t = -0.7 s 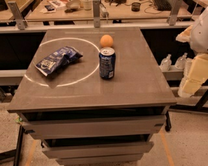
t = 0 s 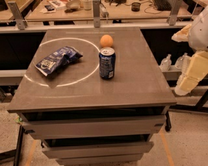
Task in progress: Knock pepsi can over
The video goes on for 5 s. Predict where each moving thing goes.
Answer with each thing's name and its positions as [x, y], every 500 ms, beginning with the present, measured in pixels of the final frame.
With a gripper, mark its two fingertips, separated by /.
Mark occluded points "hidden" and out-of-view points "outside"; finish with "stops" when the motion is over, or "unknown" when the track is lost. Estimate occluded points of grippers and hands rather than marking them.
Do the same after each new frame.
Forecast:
blue pepsi can: [107, 63] [107, 63] [107, 63] [107, 63] [107, 63] [107, 63] [107, 63] [107, 63] [107, 63] [107, 62] [108, 55]
robot gripper: [173, 38]/[178, 92] [162, 40]/[168, 87] [149, 40]/[155, 82] [140, 41]/[144, 79] [136, 41]/[138, 78] [128, 42]/[130, 77] [121, 46]/[123, 78] [113, 49]/[116, 80] [106, 55]/[107, 77] [101, 58]/[101, 72] [102, 52]/[103, 65]

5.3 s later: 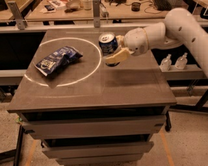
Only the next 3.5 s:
blue pepsi can: [109, 49] [111, 43] [112, 37] [116, 45] [120, 53] [121, 57] [119, 61] [118, 64]
robot gripper: [104, 46]/[105, 60] [106, 42]/[108, 55] [109, 38]/[111, 51] [114, 44]/[117, 57] [119, 51]/[123, 64] [121, 55]/[124, 68] [120, 59]/[123, 72] [119, 62]/[122, 75]

